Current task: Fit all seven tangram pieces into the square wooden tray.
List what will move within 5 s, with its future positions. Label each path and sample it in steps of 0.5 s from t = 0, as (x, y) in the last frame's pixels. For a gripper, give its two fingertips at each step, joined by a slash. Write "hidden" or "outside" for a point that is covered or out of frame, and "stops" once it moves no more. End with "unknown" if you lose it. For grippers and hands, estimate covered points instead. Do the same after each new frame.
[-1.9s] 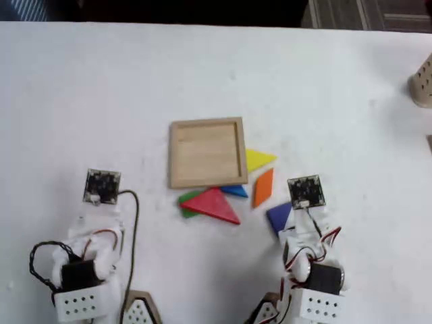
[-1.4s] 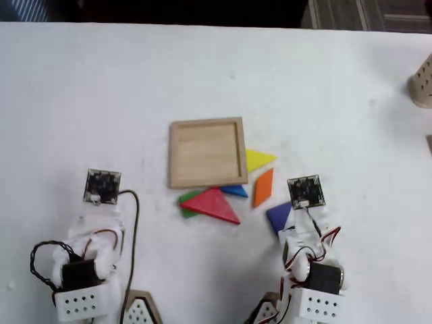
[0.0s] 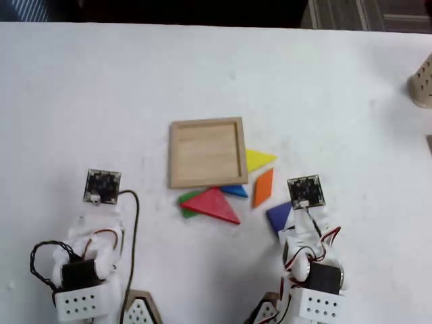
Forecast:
square wooden tray: (208, 153) (208, 153) (208, 153) (208, 153) (208, 153) (208, 153) (208, 153) (186, 155) (173, 157) (161, 159) (156, 159)
left gripper: (101, 227)/(109, 228) (100, 227)/(108, 227) (88, 228)/(97, 229) (71, 190)/(89, 189) (134, 162)/(168, 154) (146, 155)/(179, 148) (156, 154)/(186, 148) (140, 158)/(157, 155) (132, 157)/(148, 153) (124, 156)/(139, 152) (120, 156)/(135, 152)
right gripper: (294, 230)/(302, 229) (294, 230)/(302, 229) (294, 230)/(302, 229) (294, 230)/(302, 229) (294, 230)/(302, 229) (294, 230)/(302, 229) (294, 230)/(302, 229) (294, 230)/(302, 229) (284, 218)/(296, 216) (275, 206)/(291, 204) (248, 196)/(266, 192)

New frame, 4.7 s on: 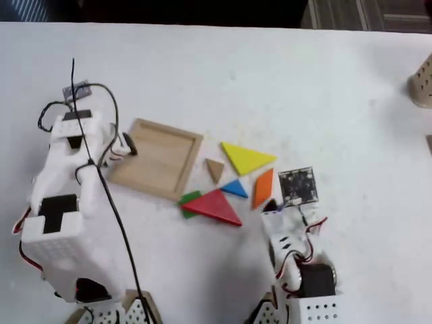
square wooden tray: (156, 159) (156, 159) (153, 159) (152, 159) (152, 159) (152, 159) (152, 159) (152, 159) (158, 160) (188, 164) (201, 165)
green square: (192, 204) (192, 204) hidden hidden hidden (200, 222) hidden hidden hidden hidden hidden
small blue triangle: (235, 189) (235, 189) (235, 189) hidden hidden hidden hidden (237, 184) (237, 184) (243, 183) (257, 178)
large yellow triangle: (246, 158) (246, 158) (246, 158) (246, 158) (246, 158) (246, 158) (246, 158) (246, 158) (247, 158) (250, 157) (262, 151)
orange parallelogram: (263, 188) hidden (263, 188) (263, 188) (263, 188) (264, 188) (266, 187) (274, 185) (286, 182) stops
small brown triangle: (215, 169) (215, 169) hidden hidden hidden hidden hidden hidden (218, 169) (232, 169) (246, 166)
left gripper: (120, 156)/(135, 152) (120, 156)/(135, 152) (117, 153)/(131, 148) (115, 150)/(129, 145) (115, 150)/(129, 144) (115, 150)/(129, 144) (115, 150)/(129, 144) (116, 150)/(130, 145) (126, 156)/(142, 152) (154, 173)/(180, 172) (159, 174)/(187, 172)
right gripper: (271, 201)/(289, 199) (232, 193)/(251, 187) (193, 192)/(217, 184) (184, 200)/(207, 193) (194, 211)/(210, 204) (205, 219)/(215, 212) (216, 212)/(226, 206) (237, 206)/(246, 202) (259, 202)/(268, 199) stops

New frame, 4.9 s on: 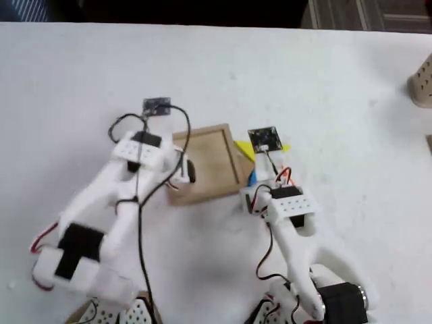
large red triangle: hidden hidden (280, 200) (280, 200) (280, 200) (280, 200) (280, 200) (282, 210) (285, 221) hidden (283, 215)
left gripper: (167, 178)/(193, 178) (128, 162)/(163, 152) (123, 160)/(141, 156) (126, 159)/(135, 158) stops
right gripper: (259, 202)/(268, 199) (260, 201)/(269, 198) (241, 165)/(251, 161) (231, 142)/(240, 138) (230, 138)/(240, 134) (244, 141)/(254, 138) (276, 171)/(286, 169) (291, 209)/(299, 206) (284, 236)/(292, 231) (285, 237)/(293, 232) (289, 223)/(297, 218)

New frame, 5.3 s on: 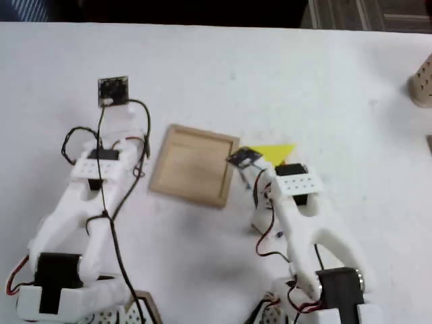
large red triangle: hidden (288, 194) (305, 173) (315, 160) stops
orange parallelogram: (286, 181) hidden (294, 171) stops
purple triangle: (288, 223) (297, 222) (306, 207) (306, 207) (306, 208) (302, 204) (304, 205) (300, 203) (252, 178) (212, 157) (211, 153)
left gripper: (128, 160)/(138, 159) (128, 160)/(138, 159) (128, 160)/(138, 159) (128, 160)/(138, 159) (128, 160)/(138, 159) (128, 160)/(138, 159) (128, 160)/(138, 159) (123, 160)/(133, 158) (115, 159)/(125, 157) stops
right gripper: (271, 224)/(279, 219) (286, 209)/(294, 205) (299, 186)/(308, 184) (313, 182)/(323, 182) (299, 196)/(321, 200) (297, 194)/(315, 200) (304, 195)/(314, 201) (301, 193)/(310, 198) (249, 170)/(259, 170) (206, 151)/(217, 148) (208, 131)/(225, 127)

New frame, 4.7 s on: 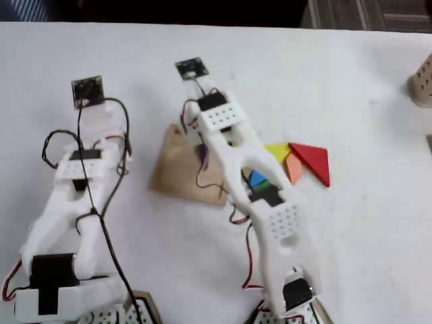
purple triangle: (205, 154) (215, 153) (215, 153) (215, 153) (215, 153) (215, 153) (215, 153) (207, 153) (205, 153) hidden hidden
left gripper: (112, 159)/(121, 157) (112, 159)/(121, 157) (115, 159)/(124, 157) (128, 165)/(138, 165) (166, 185)/(175, 187) (191, 183)/(199, 185) (200, 161)/(207, 163) (179, 155)/(186, 155) (191, 165)/(199, 166) (201, 164)/(208, 166) (182, 151)/(190, 153)
right gripper: (199, 147)/(210, 144) (214, 119)/(234, 116) (241, 141)/(257, 138) (271, 161)/(286, 159) (287, 168)/(303, 169) stops

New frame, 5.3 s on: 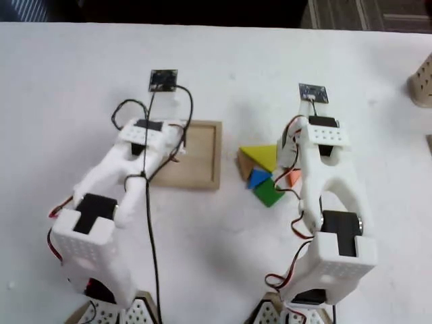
orange parallelogram: (294, 171) (294, 171) (294, 171) hidden hidden hidden (294, 171) (292, 171) (290, 173) (285, 176) (273, 172)
left gripper: (165, 146)/(173, 146) (141, 145)/(150, 144) (124, 142)/(133, 141) (119, 140)/(128, 138) stops
right gripper: (288, 169)/(304, 170) (288, 170)/(304, 171) (283, 175)/(299, 174) (275, 182)/(291, 180) (275, 181)/(292, 180) (280, 174)/(297, 174) (286, 167)/(302, 167) (285, 171)/(301, 167) (276, 176)/(295, 166) (278, 175)/(292, 167) (271, 169)/(283, 162)

